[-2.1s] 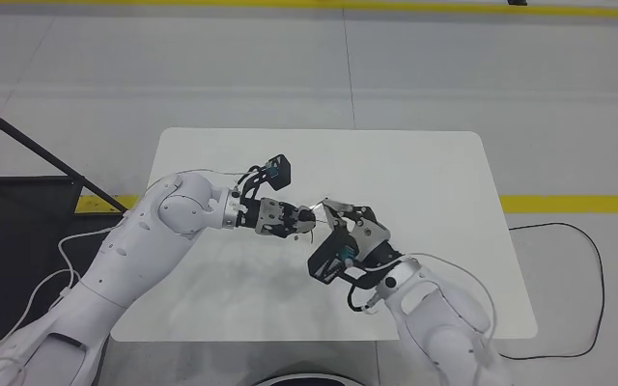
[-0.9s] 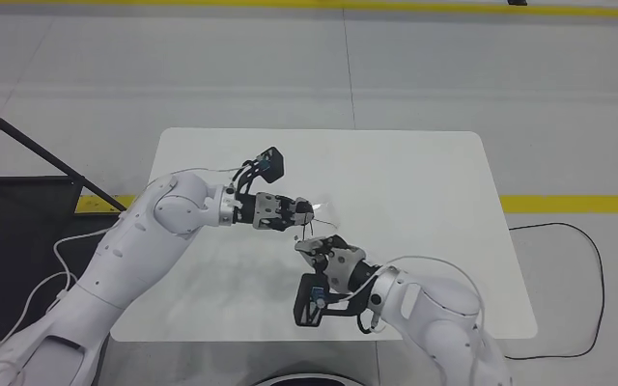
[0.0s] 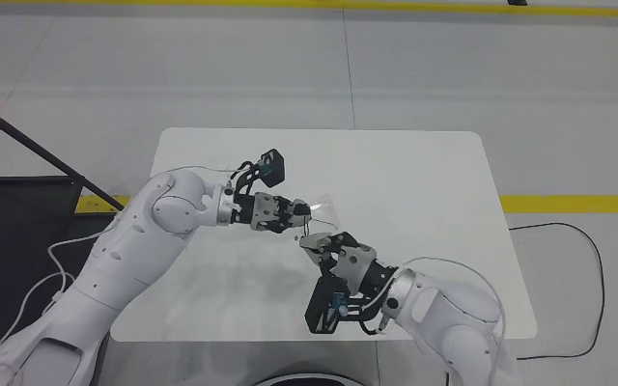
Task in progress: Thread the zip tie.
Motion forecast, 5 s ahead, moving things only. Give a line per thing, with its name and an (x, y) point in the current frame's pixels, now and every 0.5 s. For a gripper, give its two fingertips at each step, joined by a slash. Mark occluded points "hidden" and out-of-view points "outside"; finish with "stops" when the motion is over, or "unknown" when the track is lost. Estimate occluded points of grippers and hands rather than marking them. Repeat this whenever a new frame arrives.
robot's right gripper: (300, 239)/(300, 239) (305, 243)/(306, 242) (304, 244)/(304, 243) (300, 242)/(301, 241) (302, 237)/(302, 237) (302, 235)/(302, 234) (301, 235)/(301, 234) (302, 236)/(302, 235) (305, 223)/(305, 223) (310, 215)/(310, 214) (309, 211)/(309, 211)

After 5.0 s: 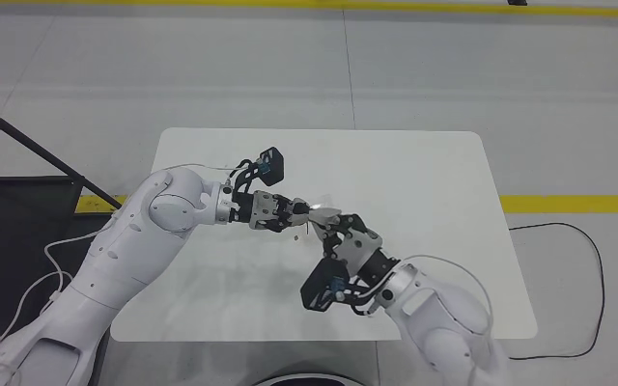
black zip tie: (308, 214) (309, 210) (306, 215) (307, 214) (307, 212) (306, 211) (305, 210) (302, 202) (299, 194) (302, 197) (303, 200)
robot's left gripper: (312, 216)/(312, 217) (312, 216)/(312, 217) (312, 216)/(312, 217) (312, 216)/(312, 217) (312, 216)/(312, 217) (312, 216)/(312, 217) (312, 216)/(312, 217) (311, 203)/(311, 203) (310, 193)/(310, 194) (314, 195)/(314, 196) (316, 201)/(316, 201)
robot's right gripper: (309, 211)/(309, 211) (308, 209)/(308, 208) (296, 227)/(296, 227) (294, 242)/(294, 241) (306, 212)/(306, 211) (309, 209)/(309, 208) (299, 213)/(299, 212) (296, 270)/(334, 206) (305, 291)/(347, 220) (303, 265)/(338, 207) (302, 237)/(325, 202)

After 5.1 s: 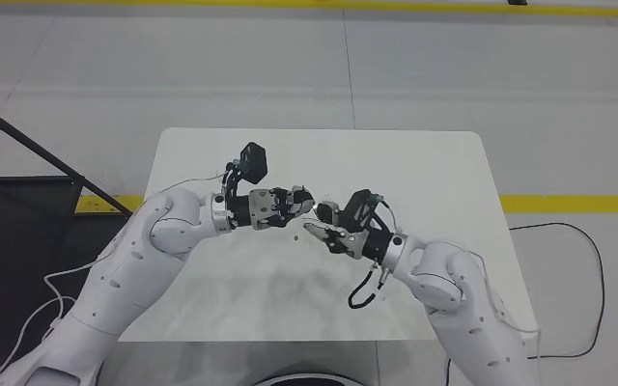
black zip tie: (303, 201) (302, 200) (303, 198) (303, 214) (298, 241) (294, 249) (294, 246) (297, 239) (300, 241) (299, 235) (301, 234)
robot's left gripper: (316, 201)/(316, 201) (315, 200)/(315, 200) (312, 190)/(317, 212) (284, 177)/(289, 227) (275, 176)/(268, 221) (281, 179)/(275, 221) (294, 190)/(283, 221) (300, 198)/(291, 217) (303, 205)/(295, 219) stops
robot's right gripper: (303, 230)/(319, 206) (309, 219)/(311, 215) (313, 213)/(314, 212) (321, 217)/(321, 217) (314, 248)/(314, 247) (307, 256)/(307, 255) (303, 257)/(303, 256) (308, 255)/(308, 255) (310, 253)/(310, 252) stops

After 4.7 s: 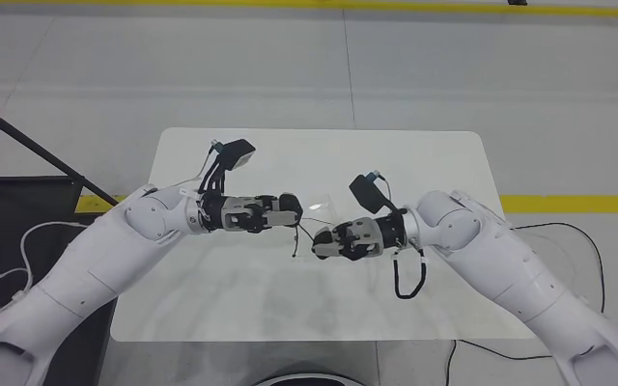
black zip tie: (301, 236) (300, 233) (302, 233) (304, 231) (303, 226) (306, 224) (318, 221) (328, 220) (312, 228) (305, 232) (302, 234)
robot's left gripper: (304, 208)/(296, 220) (301, 208)/(295, 215) (301, 210)/(297, 215) (299, 211)/(298, 212) (291, 202)/(291, 202) (283, 199)/(283, 199) (275, 197)/(275, 197) (273, 197)/(273, 198) (293, 198)/(278, 221) (297, 193)/(278, 215) (301, 203)/(298, 206)
robot's right gripper: (312, 249)/(312, 249) (312, 250)/(312, 249) (312, 250)/(312, 250) (312, 250)/(312, 249) (320, 253)/(319, 253) (331, 253)/(330, 253) (338, 254)/(338, 253) (339, 258)/(339, 257) (325, 263)/(325, 262) (319, 265)/(319, 264) (316, 266)/(316, 266)

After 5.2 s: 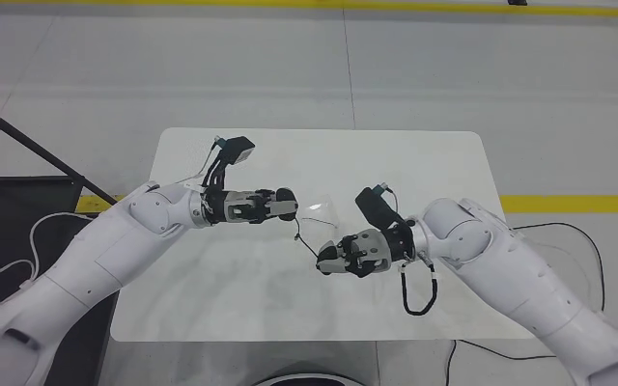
black zip tie: (302, 234) (303, 234) (304, 233) (306, 232) (305, 233) (303, 234) (304, 231) (307, 229) (308, 231) (309, 232) (314, 222)
robot's left gripper: (299, 204)/(299, 205) (301, 202)/(296, 208) (299, 203)/(297, 205) (301, 199)/(293, 209) (300, 199)/(293, 207) (297, 202)/(296, 202) (294, 198)/(294, 199) (287, 193)/(287, 194) (283, 195)/(283, 195) (285, 199)/(285, 200) (266, 175)/(254, 200)
robot's right gripper: (316, 266)/(316, 266) (317, 265)/(317, 264) (318, 263)/(318, 263) (320, 261)/(319, 261) (319, 263)/(319, 263) (318, 266)/(318, 265) (320, 263)/(320, 262) (329, 264)/(329, 264) (334, 267)/(334, 266) (333, 265)/(333, 265) (336, 247)/(336, 247)

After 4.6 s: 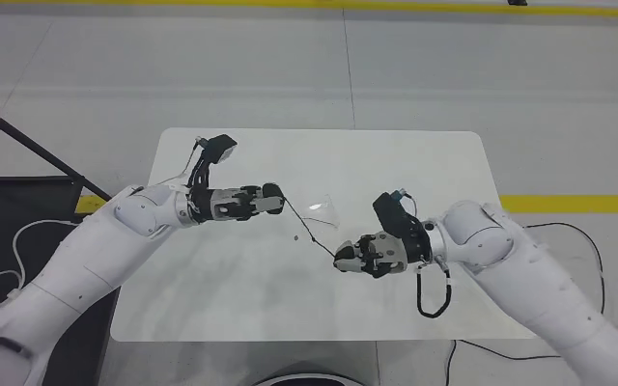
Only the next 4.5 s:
black zip tie: (309, 232) (315, 220) (322, 207) hidden hidden hidden hidden hidden (323, 206) (323, 206)
robot's left gripper: (286, 196)/(283, 203) (259, 172)/(249, 197) (250, 166)/(246, 184) (251, 165)/(250, 180) stops
robot's right gripper: (333, 264)/(333, 264) (336, 241)/(336, 241) (338, 232)/(338, 232) (357, 242)/(357, 242) (343, 234)/(343, 233) (336, 230)/(336, 229) (329, 232)/(334, 224) (325, 233)/(334, 222) (332, 231)/(341, 223) (344, 233)/(382, 208)

